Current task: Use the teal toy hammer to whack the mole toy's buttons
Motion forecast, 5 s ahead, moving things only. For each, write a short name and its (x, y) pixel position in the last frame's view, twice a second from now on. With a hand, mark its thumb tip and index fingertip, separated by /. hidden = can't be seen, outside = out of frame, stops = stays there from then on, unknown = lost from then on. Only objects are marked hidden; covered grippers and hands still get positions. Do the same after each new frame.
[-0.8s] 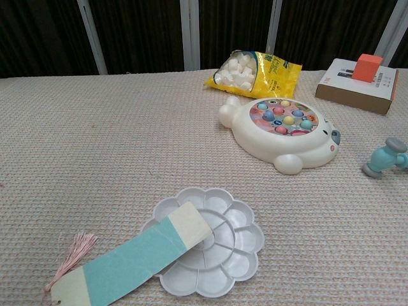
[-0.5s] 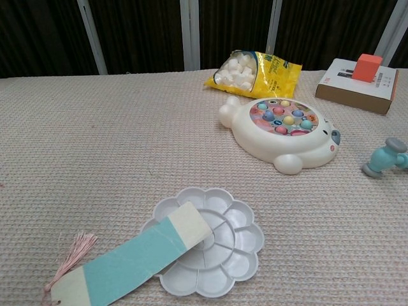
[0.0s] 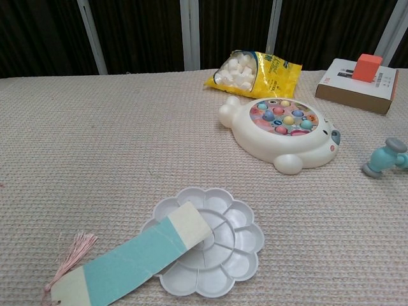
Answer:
teal toy hammer: (395, 159) (395, 159) (395, 159) (396, 160) (396, 160) (396, 160) (395, 161) (393, 159) (385, 146) (364, 118) (338, 98)
black and silver robot hand: outside outside outside (407, 171)/(395, 145) (405, 170)/(387, 150) (398, 166)/(384, 153) (396, 165)/(384, 155) (392, 164)/(382, 159) (384, 151)/(374, 154) (363, 123)/(353, 129) (335, 103)/(328, 111)

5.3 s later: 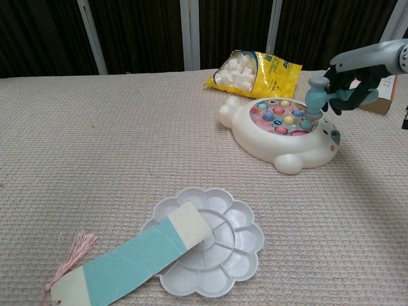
teal toy hammer: (333, 98) (328, 107) (323, 98) (329, 103) (359, 96) (395, 136) (401, 150) (402, 150) (402, 150) (403, 151) (405, 154)
black and silver robot hand: (330, 102)/(325, 110) (325, 112)/(323, 119) (321, 103)/(319, 111) (325, 108)/(324, 116) (356, 102)/(354, 111) (399, 141)/(394, 147) (406, 159)/(400, 159) (407, 161)/(394, 155) (407, 162)/(382, 148) (407, 160)/(381, 140) (407, 154)/(383, 130)

